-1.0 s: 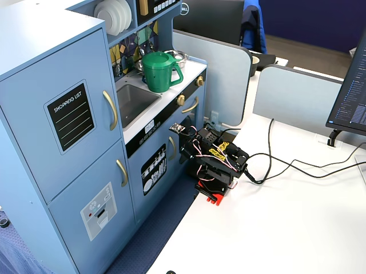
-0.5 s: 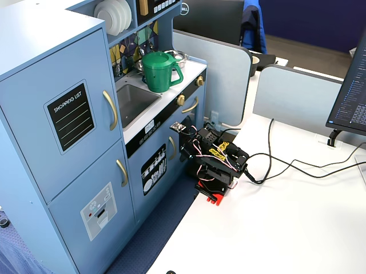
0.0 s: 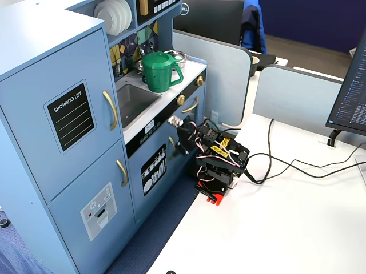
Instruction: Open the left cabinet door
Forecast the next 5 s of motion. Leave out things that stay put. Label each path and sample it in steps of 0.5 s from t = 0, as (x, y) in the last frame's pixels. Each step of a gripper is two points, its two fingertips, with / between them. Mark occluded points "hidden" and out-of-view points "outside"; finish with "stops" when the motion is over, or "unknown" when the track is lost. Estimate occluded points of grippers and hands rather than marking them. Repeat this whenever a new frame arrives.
blue cabinet door with shopping list: (67, 112) (67, 112) (67, 112) (67, 112) (67, 112) (70, 113) (74, 115) (79, 119) (81, 120) (81, 120) (83, 123)
black robot gripper: (169, 159)/(172, 155) (156, 138)/(159, 130) (144, 116)/(145, 105) (129, 118)/(130, 106) (120, 121)/(121, 109) (119, 129)/(118, 116) (119, 138)/(116, 124) (132, 146)/(129, 131) (145, 135)/(144, 120) (143, 120)/(144, 107) (137, 132)/(137, 118)

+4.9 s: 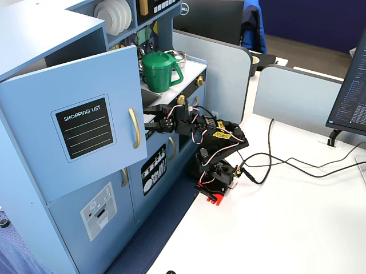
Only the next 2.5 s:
blue cabinet door with shopping list: (81, 120) (88, 134) stops
black robot gripper: (136, 126)/(136, 112) (144, 159)/(141, 143) (141, 135)/(141, 125) (161, 144)/(162, 140) (169, 154)/(171, 150) (177, 163)/(180, 160)

